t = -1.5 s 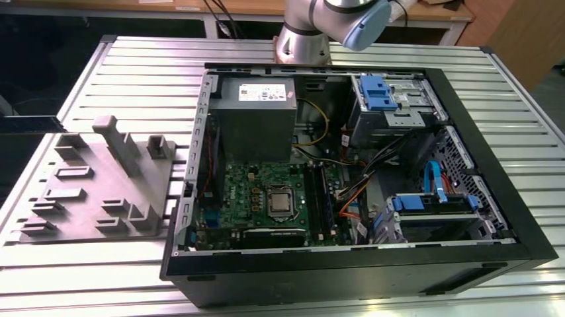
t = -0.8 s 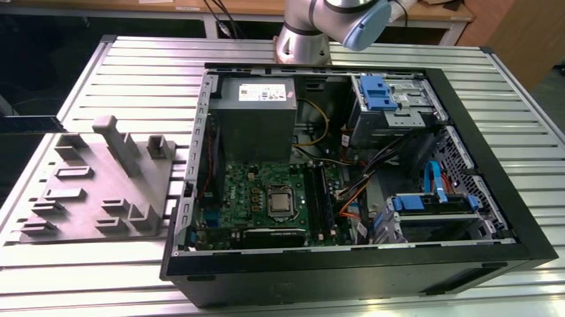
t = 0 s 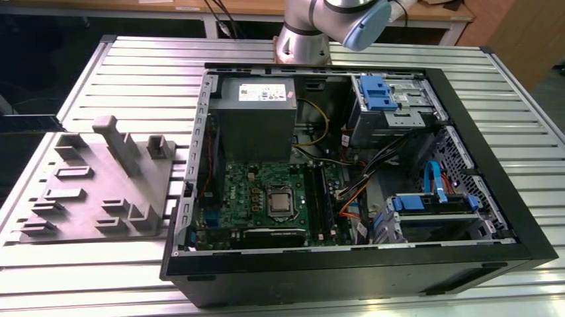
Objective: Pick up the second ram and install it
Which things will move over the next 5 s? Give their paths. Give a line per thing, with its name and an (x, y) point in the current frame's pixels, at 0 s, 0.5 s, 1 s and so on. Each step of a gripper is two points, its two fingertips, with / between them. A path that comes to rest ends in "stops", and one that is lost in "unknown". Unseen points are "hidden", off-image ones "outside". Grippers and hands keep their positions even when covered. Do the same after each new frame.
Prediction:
blue RAM stick: (18, 123) (16, 114) (14, 106) (12, 99) (11, 96) (11, 93) (11, 93) (12, 93) (15, 93) (18, 94) (25, 94)
gripper: outside outside outside outside outside outside outside outside outside outside (9, 89)/(9, 89)

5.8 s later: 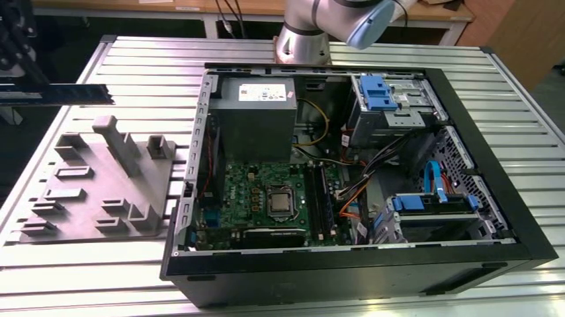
blue RAM stick: (42, 94) (59, 95) (74, 95) (86, 95) (98, 96) (110, 96) (126, 96) (146, 96) (165, 96) (184, 97) (202, 97)
gripper: (38, 89)/(38, 90) (56, 89)/(55, 90) (71, 90)/(70, 90) (78, 90)/(78, 91) (90, 90)/(89, 91) (105, 90)/(105, 91) (123, 91)/(123, 92) (143, 91)/(142, 92) (162, 92)/(161, 92) (181, 92)/(180, 93) (199, 92)/(199, 93)

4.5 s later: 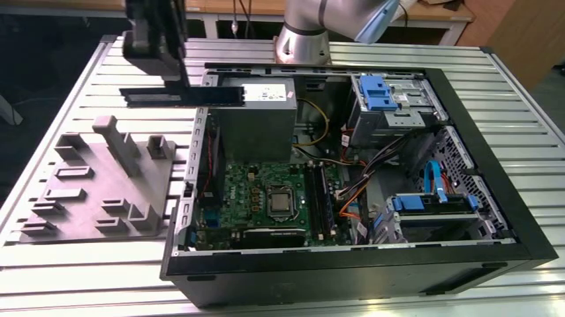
blue RAM stick: (184, 97) (202, 97) (220, 98) (237, 98) (254, 99) (269, 100) (271, 100) (275, 102) (279, 106) (280, 111) (281, 116)
gripper: (181, 92)/(180, 93) (199, 92)/(199, 93) (218, 93)/(218, 94) (235, 94)/(235, 94) (253, 94)/(253, 95) (268, 95)/(268, 96) (269, 95)/(269, 96) (271, 97)/(271, 98) (276, 101)/(276, 102) (276, 107)/(276, 108) (277, 112)/(277, 113)

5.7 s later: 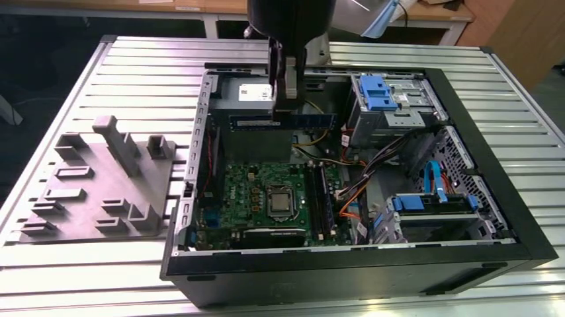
blue RAM stick: (282, 122) (283, 128) (283, 132) (282, 137) (282, 141) (282, 145) (282, 149) (282, 152) (281, 156) stops
gripper: (280, 119)/(280, 119) (280, 124)/(281, 124) (280, 128)/(280, 129) (280, 133)/(280, 134) (280, 137)/(280, 138) (280, 141)/(280, 142) (279, 146)/(279, 146) (279, 150)/(279, 150) (279, 153)/(279, 154) stops

